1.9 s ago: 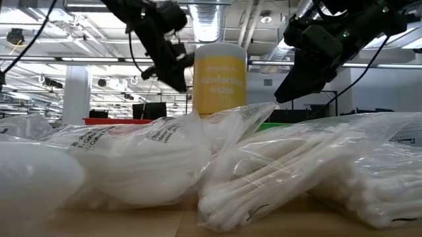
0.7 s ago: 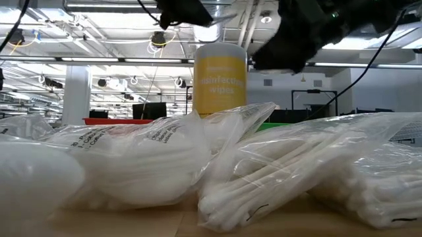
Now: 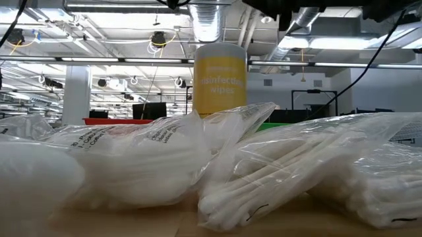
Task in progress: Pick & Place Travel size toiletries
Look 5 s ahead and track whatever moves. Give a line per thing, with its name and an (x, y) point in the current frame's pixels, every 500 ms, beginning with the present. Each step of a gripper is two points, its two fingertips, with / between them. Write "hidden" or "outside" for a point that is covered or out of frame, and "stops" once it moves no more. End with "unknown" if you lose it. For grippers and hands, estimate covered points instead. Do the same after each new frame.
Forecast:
small clear toiletry packet: hidden hidden hidden hidden hidden hidden (274, 48) (300, 88) (309, 97) hidden hidden
robot's left gripper: outside outside outside outside outside outside outside (214, 16)/(214, 8) (212, 24)/(212, 16) stops
robot's right gripper: outside outside outside outside outside outside (264, 41)/(264, 41) (287, 84)/(287, 84) (293, 93)/(293, 94) (295, 95)/(295, 97) (298, 77)/(296, 80)

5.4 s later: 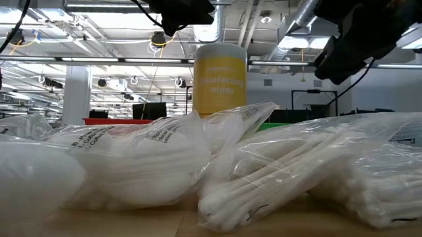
clear bag of cotton swabs: (285, 166) (285, 166) (285, 166) (276, 169) (268, 172) (264, 174) (259, 177) (263, 129) (260, 60) (259, 46) (260, 34)
clear bag of cotton swabs: (375, 183) (375, 183) (375, 183) (375, 182) (374, 181) (374, 180) (373, 178) (357, 143) (307, 81) (299, 74) (303, 72)
printed bag of cotton swabs: (146, 160) (146, 160) (146, 160) (138, 160) (129, 160) (121, 160) (114, 159) (104, 160) (111, 161) stops
robot's left gripper: (213, 21)/(213, 13) (211, 9)/outside outside outside outside outside outside outside outside outside outside
robot's right gripper: (323, 72)/(319, 77) (338, 92)/(332, 100) (334, 95)/(319, 124) (332, 112)/(313, 148) (321, 109)/(307, 145) (299, 128)/(292, 151) (273, 146)/(272, 148) (271, 62)/(271, 62) (274, 11)/(274, 11) (272, 3)/(272, 3) outside

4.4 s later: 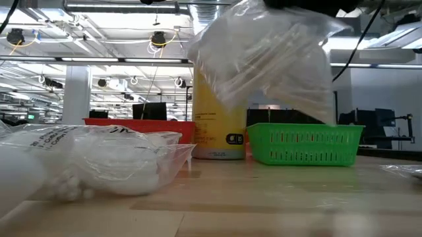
clear bag of cotton swabs: (259, 49) (260, 37) (259, 36) (258, 36) (258, 35) (254, 38) (225, 50) (191, 59) (176, 75) (162, 96) (153, 110)
clear bag of cotton swabs: (299, 74) (303, 73) (302, 71) (302, 71) (302, 71) (279, 137) (272, 159) stops
robot's left gripper: outside outside outside outside outside outside (227, 13)/(227, 13) (200, 23)/(200, 23) (189, 51)/(189, 51) (175, 77)/(175, 77) (168, 87)/(168, 87)
robot's right gripper: (271, 5)/(271, 5) outside outside outside outside outside outside/(277, 3) outside/(280, 3) stops

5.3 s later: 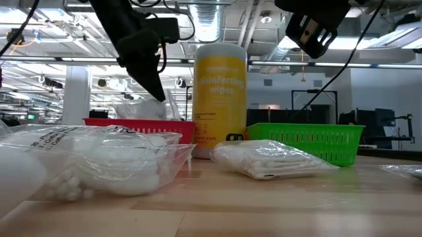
clear bag of cotton swabs: (149, 117) (150, 120) (146, 128) stops
clear bag of cotton swabs: (272, 159) (272, 159) (272, 159) (272, 159) (272, 159) (272, 159) (272, 159) (271, 159) (265, 159) (260, 153) (255, 116)
robot's left gripper: (164, 101)/(164, 101) (165, 104)/(166, 104) (165, 101)/(168, 102) (164, 83)/(166, 81) (165, 59)/(165, 54) (170, 45)/(170, 37) (173, 41)/(173, 33) (175, 37)/(175, 29) stops
robot's right gripper: outside/(281, 2) outside/(281, 2) (289, 18)/(282, 35) (293, 86)/(289, 95) (310, 109)/(307, 119) (320, 117)/(316, 129) (322, 143)/(320, 149) (328, 167)/(325, 170) (321, 176)/(320, 177) (329, 169)/(329, 169) (312, 110)/(312, 110)

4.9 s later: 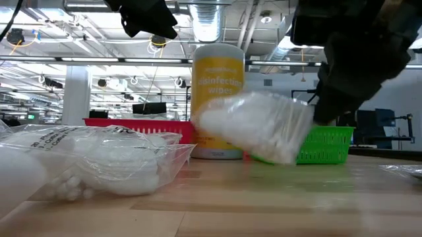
clear bag of cotton swabs: (257, 126) (247, 79) (241, 47) (235, 16) (232, 1) (227, 0) (224, 0) (223, 0) (207, 14) (185, 37) (166, 61)
robot's left gripper: (176, 37)/(176, 28) (178, 34)/(178, 25) (189, 19)/(190, 7) outside outside outside outside outside outside (191, 18)/(191, 18) (175, 43)/(175, 43)
robot's right gripper: (316, 119)/(316, 119) (302, 82)/(302, 82) (286, 36)/(286, 36) (275, 24)/(275, 24) outside outside outside outside (270, 3)/(270, 9) (273, 7)/(273, 13) (273, 7)/(273, 13)

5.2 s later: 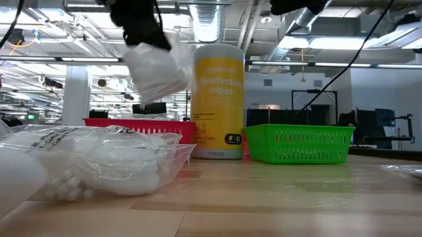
clear bag of cotton swabs: (160, 69) (136, 111) (135, 120) (141, 121) (145, 121) stops
robot's left gripper: (171, 50)/(171, 50) (150, 100)/(150, 100) (149, 113)/(149, 113) (152, 113)/(153, 111) (153, 77)/(152, 69) (106, 87)/(100, 74) (39, 110)/(33, 98) (7, 146)/(5, 138) (10, 158)/(8, 147) (22, 147)/(20, 141) (20, 161)/(18, 154)

